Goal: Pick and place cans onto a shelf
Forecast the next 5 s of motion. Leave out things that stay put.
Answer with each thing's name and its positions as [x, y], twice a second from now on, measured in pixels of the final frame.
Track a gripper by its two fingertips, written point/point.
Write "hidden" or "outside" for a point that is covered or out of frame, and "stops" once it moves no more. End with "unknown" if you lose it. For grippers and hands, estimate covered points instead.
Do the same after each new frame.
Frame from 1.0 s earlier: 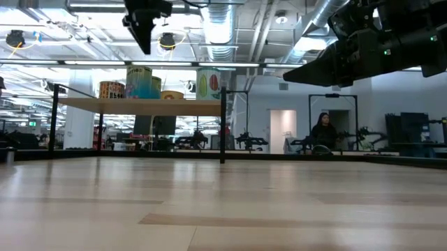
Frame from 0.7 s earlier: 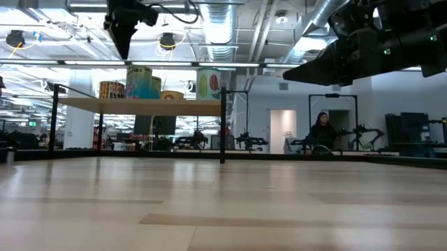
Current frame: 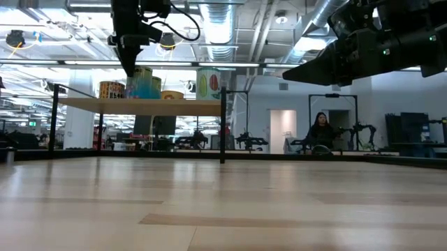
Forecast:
robot's left gripper: [130, 77]/[130, 77] [133, 72]/[133, 72] [131, 49]/[131, 49] [133, 67]/[133, 67] [122, 67]/[122, 67] stops
robot's right gripper: [285, 78]/[284, 78] [285, 80]/[285, 80] [286, 74]/[285, 74] [309, 65]/[309, 65] [335, 65]/[335, 65] [344, 74]/[344, 74] [343, 81]/[342, 82] stops

